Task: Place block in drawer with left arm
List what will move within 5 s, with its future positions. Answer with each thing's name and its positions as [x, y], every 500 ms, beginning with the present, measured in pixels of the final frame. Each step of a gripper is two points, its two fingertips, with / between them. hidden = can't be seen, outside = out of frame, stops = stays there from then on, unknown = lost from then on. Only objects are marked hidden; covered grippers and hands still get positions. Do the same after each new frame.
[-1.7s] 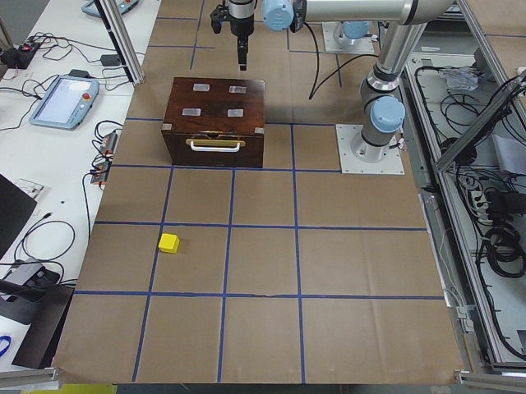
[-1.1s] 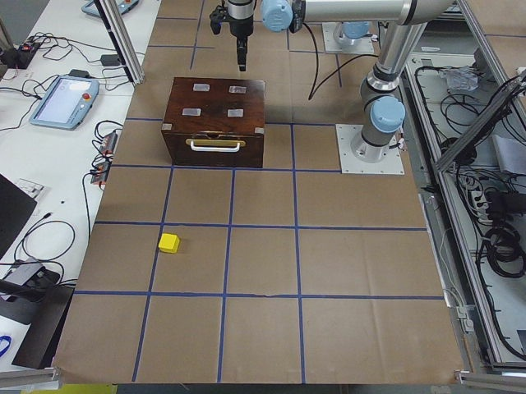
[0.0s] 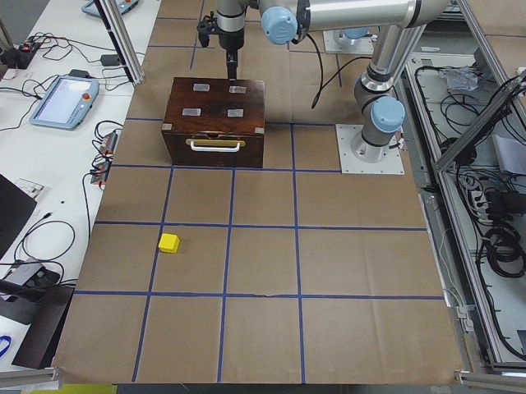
robot's left gripper: [233, 85]/[233, 67] [227, 114]/[228, 94] [226, 139]/[226, 116] [216, 154]/[216, 129] [214, 159]/[215, 134] [214, 164]/[215, 139] [215, 167]/[216, 143] [216, 169]/[217, 145] [215, 171]/[216, 148] [213, 173]/[214, 150] [211, 175]/[213, 152]

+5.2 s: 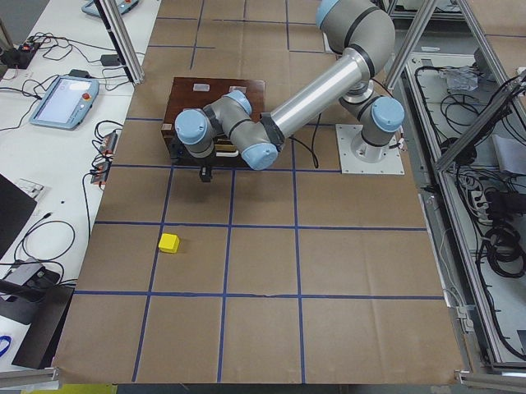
wooden drawer with white handle: [215, 147] [214, 148] [214, 150] [213, 153] [213, 156] [213, 158] stops
robot's left gripper: [210, 176]/[212, 153] [209, 179]/[211, 156] [209, 182]/[211, 159] [210, 196]/[212, 172] [210, 200]/[212, 176] [210, 204]/[211, 180] [210, 209]/[212, 185] [210, 213]/[212, 189] [209, 219]/[211, 194] [196, 225]/[198, 199] [174, 242]/[179, 215]

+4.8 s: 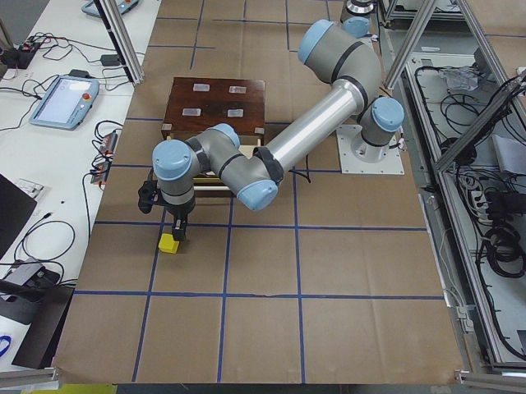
yellow block: [168, 243] [168, 243] [168, 243] [168, 243] [168, 243] [168, 244] [177, 229] [191, 208] [210, 180] [220, 162] [216, 160]
robot's left gripper: [182, 237]/[186, 210] [162, 250]/[168, 224] [155, 247]/[163, 222] [160, 249]/[167, 225] [165, 254]/[172, 232] [167, 252]/[172, 238] [166, 241]/[170, 226] [189, 217]/[193, 202] [216, 189]/[217, 174] [219, 160]/[221, 146] [215, 159]/[216, 147]

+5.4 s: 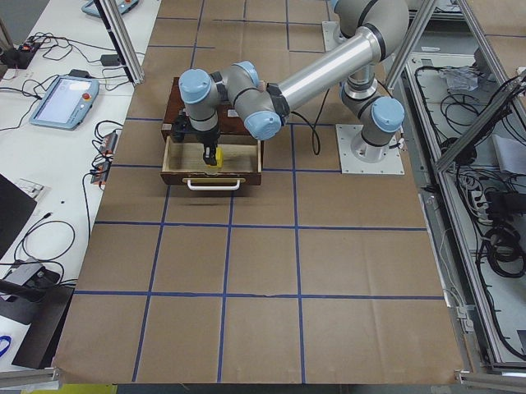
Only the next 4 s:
robot's left gripper: [214, 164]/[215, 152] [212, 164]/[213, 149] [208, 156]/[211, 134] [221, 122]/[221, 101] [234, 84]/[231, 66] [244, 67]/[240, 50] [249, 68]/[246, 51] stops

